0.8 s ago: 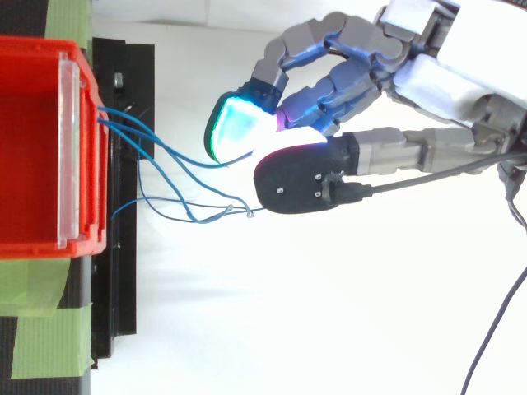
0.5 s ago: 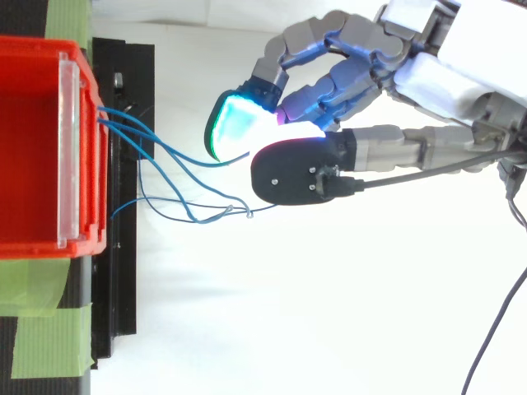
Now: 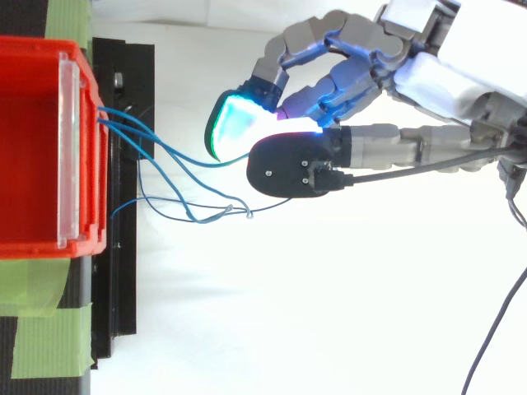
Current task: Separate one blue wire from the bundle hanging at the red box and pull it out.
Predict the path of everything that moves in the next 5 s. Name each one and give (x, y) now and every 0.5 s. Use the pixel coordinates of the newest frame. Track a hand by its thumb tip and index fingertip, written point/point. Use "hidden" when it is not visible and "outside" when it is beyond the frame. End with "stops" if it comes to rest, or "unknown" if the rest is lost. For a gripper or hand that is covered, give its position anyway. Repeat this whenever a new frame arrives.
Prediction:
blue wire: (196, 162) (196, 165) (196, 170) (195, 175) (194, 179) (194, 182) (194, 183) (195, 185) (195, 186) (200, 186) (214, 196)
robot hand: (250, 152)/(233, 148) (258, 165)/(232, 155) (255, 174)/(230, 162) (253, 180)/(228, 169) (251, 180)/(225, 172) (250, 180)/(222, 175) (253, 178)/(222, 177) (254, 177)/(222, 179) (254, 176)/(221, 179) (264, 187)/(237, 188) (290, 226)/(271, 224)

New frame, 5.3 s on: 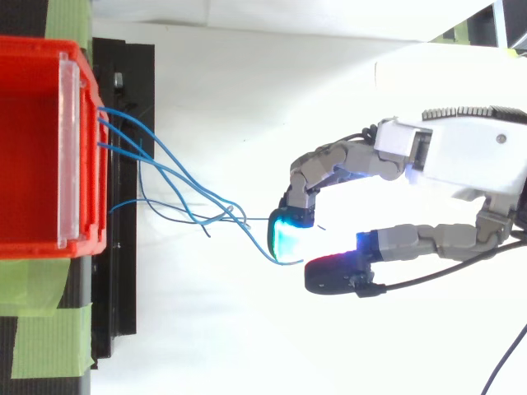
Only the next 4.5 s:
blue wire: (222, 207) (224, 205) (216, 207) (208, 207) stops
robot hand: (306, 261)/(287, 257) (304, 273)/(285, 269) (288, 285)/(266, 280) (277, 292)/(252, 287) (274, 292)/(249, 288) stops

